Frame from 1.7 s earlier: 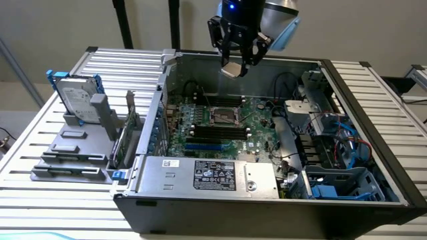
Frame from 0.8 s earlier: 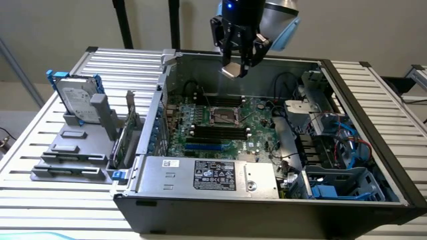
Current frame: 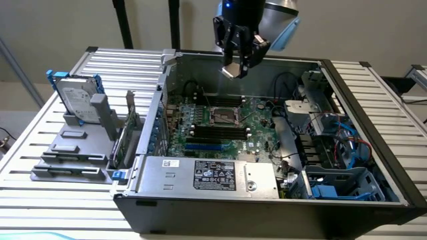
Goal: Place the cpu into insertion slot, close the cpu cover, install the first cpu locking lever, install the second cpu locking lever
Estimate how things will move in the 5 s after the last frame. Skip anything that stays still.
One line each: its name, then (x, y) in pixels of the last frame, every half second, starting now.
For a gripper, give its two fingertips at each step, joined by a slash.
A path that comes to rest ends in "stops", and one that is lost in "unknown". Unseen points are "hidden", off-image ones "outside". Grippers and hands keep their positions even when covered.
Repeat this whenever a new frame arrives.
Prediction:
silver cpu chip: (232, 71) (232, 71) (232, 71) (232, 72) (232, 73) (233, 74) (233, 76) (234, 77) (234, 79) stops
gripper: (242, 76)/(228, 66) (241, 76)/(228, 66) (240, 77)/(229, 67) (240, 78)/(230, 67) (239, 79)/(231, 68) (238, 80)/(232, 69) (237, 82)/(232, 71) (236, 84)/(232, 72) (234, 85)/(231, 74) stops

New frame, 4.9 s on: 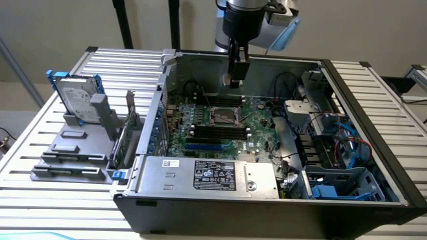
silver cpu chip: (234, 81) (234, 82) (234, 85) (233, 87) (233, 90) (232, 93) (231, 96) (230, 99) (229, 101) (228, 104) (228, 106)
gripper: (234, 87)/(232, 76) (234, 90)/(232, 78) (234, 92)/(232, 81) (233, 95)/(232, 84) (233, 98)/(231, 86) (232, 101)/(231, 89) (231, 103)/(230, 92) (230, 106)/(229, 95) (230, 109)/(228, 97) (229, 111)/(228, 100) (229, 114)/(228, 102)

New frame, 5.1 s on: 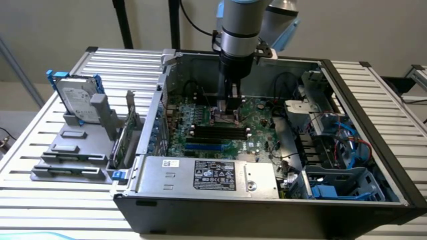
gripper: (229, 114)/(227, 103) (228, 117)/(227, 105) (228, 119)/(227, 108) (227, 121)/(226, 109) stops

